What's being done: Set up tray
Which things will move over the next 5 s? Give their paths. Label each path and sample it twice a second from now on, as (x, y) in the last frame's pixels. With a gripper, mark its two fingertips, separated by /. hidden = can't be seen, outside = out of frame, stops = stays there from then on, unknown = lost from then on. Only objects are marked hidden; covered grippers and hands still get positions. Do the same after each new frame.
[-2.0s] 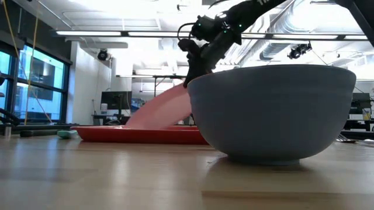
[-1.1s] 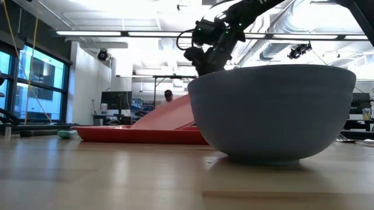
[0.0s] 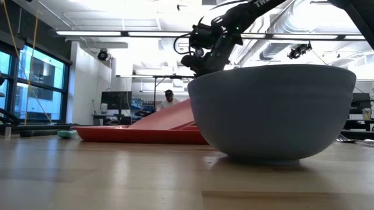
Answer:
pink plate: (168, 116) (169, 117) (165, 116) (167, 118) (163, 120) (158, 122) (152, 124) (146, 124) (141, 125) (138, 126) (135, 128)
red tray: (191, 135) (191, 135) (191, 135) (191, 135) (191, 135) (191, 135) (189, 135) (186, 136) (184, 136) stops
robot's right gripper: (197, 102)/(197, 102) (198, 102)/(198, 102) (197, 103)/(197, 103) (199, 105)/(199, 105) (193, 111)/(193, 111) (189, 110)/(190, 110) (182, 116)/(182, 116) (177, 108)/(177, 108) (172, 122)/(172, 122) (160, 114)/(165, 117) (155, 99)/(163, 107)

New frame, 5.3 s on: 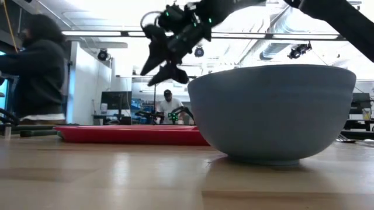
robot's right gripper: (141, 75)/(147, 83) (195, 91)/(199, 91) (187, 91)/(192, 93) (173, 83)/(174, 83) (199, 77)/(199, 77) (231, 37)/(231, 37) (206, 92)/(206, 92) (194, 96)/(204, 110) (187, 105)/(197, 117) (185, 115)/(195, 126) (187, 117)/(194, 125)

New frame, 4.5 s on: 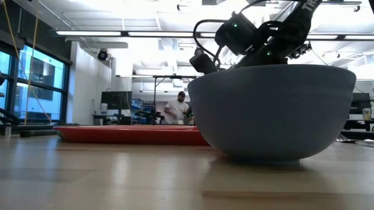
pink plate: (133, 128) (133, 128) (133, 128) (132, 126) (135, 124) (151, 123) (167, 123) (182, 124) (194, 126) (196, 127) (196, 130)
robot's right gripper: (185, 115)/(195, 126) (187, 117)/(194, 125) (185, 117)/(196, 129) (177, 125)/(186, 133) (184, 130)/(185, 131) (202, 109)/(202, 109) (227, 118)/(227, 118) (243, 132)/(243, 132) (251, 125)/(251, 125) (246, 123)/(246, 124) (240, 121)/(249, 125)

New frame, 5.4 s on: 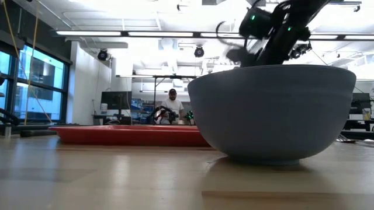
gray bowl: (271, 112) (271, 112) (271, 112) (271, 112) (271, 112) (271, 112) (271, 112) (268, 112) (258, 74) (220, 16) (212, 0)
robot's right gripper: (235, 101)/(247, 108) (240, 12)/(242, 25) outside outside (285, 23)/(295, 33) (296, 60)/(316, 71) (296, 81)/(317, 91) (302, 104)/(309, 107) (298, 91)/(298, 91) (250, 38)/(250, 38) (228, 12)/(228, 12)

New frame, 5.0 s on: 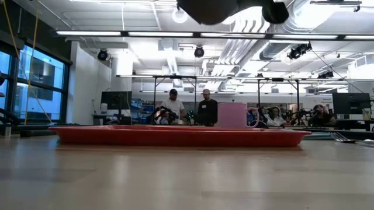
gray bowl: (212, 0) (217, 3) (207, 45) (201, 74) (200, 92) (199, 100) (199, 108) (202, 111) (204, 114) stops
robot's right gripper: (228, 12)/(228, 12) (236, 16)/(236, 16) (225, 51)/(225, 51) (221, 73)/(221, 73) (217, 91)/(217, 91) (216, 97)/(216, 97) (218, 102)/(218, 102) (221, 110)/(221, 110) (220, 106)/(222, 106) (220, 102)/(228, 103) (230, 63)/(235, 65)

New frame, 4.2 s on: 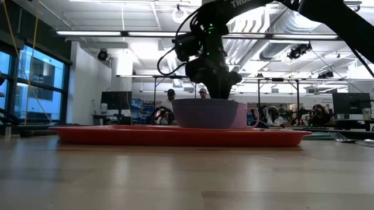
robot's right gripper: (219, 106)/(224, 107) (220, 87)/(227, 90) (242, 55)/(247, 55) (262, 73)/(271, 74) (301, 97)/(315, 99) (278, 117)/(292, 119) (272, 123)/(285, 126) (272, 135)/(286, 137) (269, 137)/(282, 139) (273, 139)/(286, 140) (277, 142)/(290, 142)

